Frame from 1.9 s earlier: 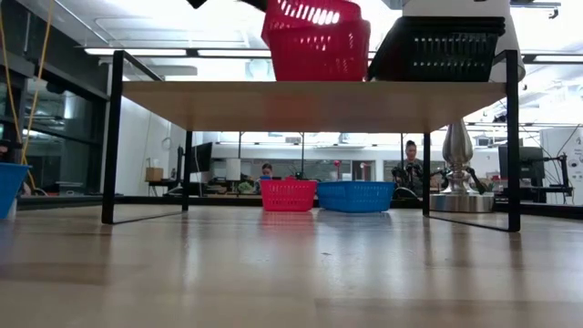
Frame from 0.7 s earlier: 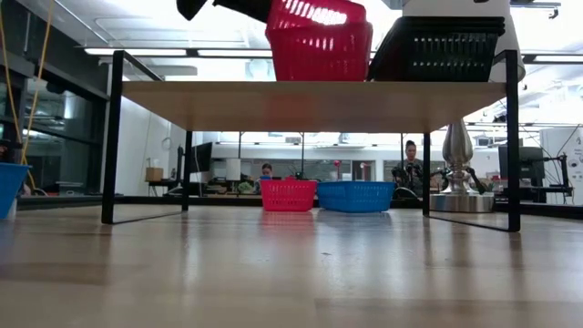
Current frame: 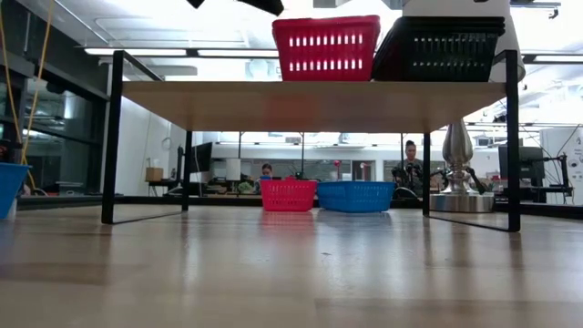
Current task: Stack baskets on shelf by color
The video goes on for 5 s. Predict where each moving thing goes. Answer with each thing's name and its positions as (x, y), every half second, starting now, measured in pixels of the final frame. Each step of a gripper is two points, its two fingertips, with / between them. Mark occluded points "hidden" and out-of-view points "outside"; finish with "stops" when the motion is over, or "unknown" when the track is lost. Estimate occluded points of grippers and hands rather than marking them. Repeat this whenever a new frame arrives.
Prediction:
red plastic basket: (326, 47) (326, 47) (332, 47) (342, 47) stops
red plastic basket: (326, 53) (326, 53) (332, 53) (342, 52) stops
robot's left gripper: (281, 10)/(281, 10) (256, 53)/(256, 53) (275, 69)/(275, 69) (295, 61)/(295, 61) (262, 9)/(262, 9) (237, 26)/(239, 25) (249, 98)/(266, 93) (267, 147)/(285, 141) (256, 151)/(273, 150) (251, 174)/(267, 174) (252, 182)/(268, 182)

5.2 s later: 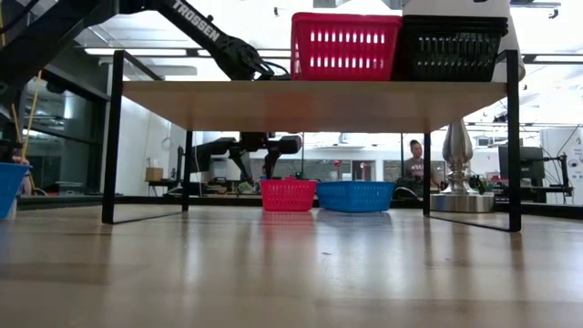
red plastic basket: (288, 195) (288, 195) (288, 195) (284, 195) (287, 195) (289, 194) (291, 193) (292, 160) (287, 75) (304, 11) (320, 5)
robot's left gripper: (252, 182)/(268, 182) (256, 183)/(272, 183) (256, 184)/(272, 184) (263, 184)/(268, 184) (270, 182)/(270, 182) (270, 182)/(270, 182) (274, 177)/(274, 177) (282, 146)/(283, 146) (271, 52)/(272, 52) outside outside

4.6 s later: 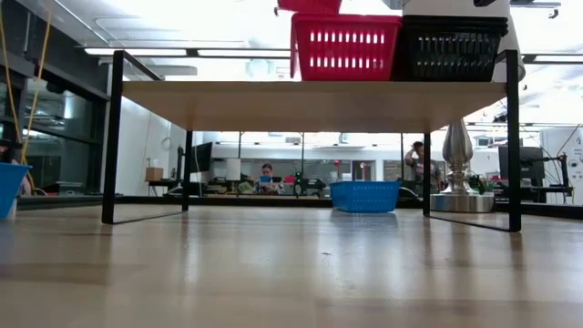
red plastic basket: (309, 0) (323, 6) (338, 12) (343, 27) (343, 27) (343, 30) (342, 35) (341, 40) stops
robot's left gripper: outside outside outside outside outside outside (314, 24)/(314, 24) outside outside (180, 1)/(180, 1) outside

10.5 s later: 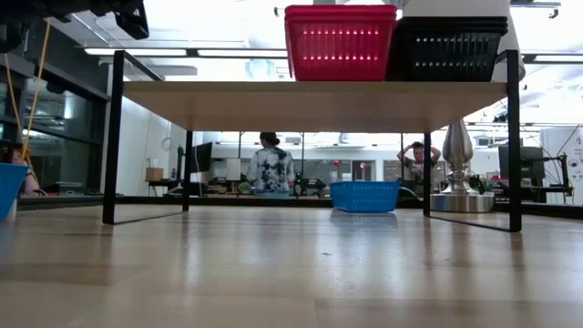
red plastic basket: (341, 46) (341, 46) (341, 46) (341, 46) (341, 46) (345, 47) (351, 47) stops
red plastic basket: (341, 52) (341, 52) (341, 52) (341, 52) (341, 52) (345, 52) (351, 53) stops
red plastic basket: (341, 40) (341, 40) (341, 40) (341, 40) (341, 40) (345, 40) (351, 41) stops
blue plastic basket: hidden hidden (254, 0) (235, 8) (224, 24) (217, 44) (216, 52) stops
robot's left gripper: outside outside outside outside outside outside outside outside outside outside (166, 3)/(166, 3)
robot's right gripper: outside outside (291, 3)/(291, 3) (276, 32)/(276, 32) (273, 33)/(273, 33) (266, 83)/(266, 83) (269, 80)/(260, 76) (274, 57)/(258, 48) outside (413, 5)/(413, 5) outside

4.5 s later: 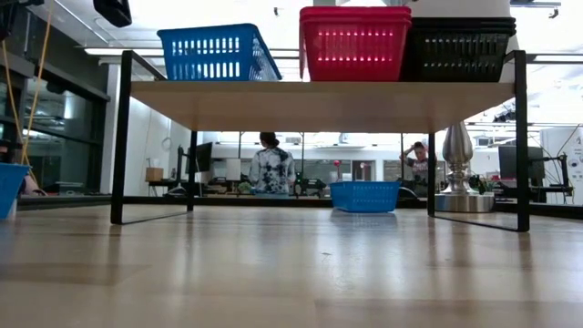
blue plastic basket: (217, 55) (217, 55) (218, 55) (219, 52) (224, 48) (230, 46) stops
robot's left gripper: outside (166, 3)/(166, 3) (174, 49)/(174, 49) (188, 73)/(188, 73) (188, 61)/(188, 61) (177, 28)/(177, 28) outside outside outside outside outside
robot's right gripper: (413, 5)/(413, 5) outside outside outside outside outside outside outside (439, 25)/(439, 25) (441, 13)/(441, 13) (437, 6)/(437, 6)

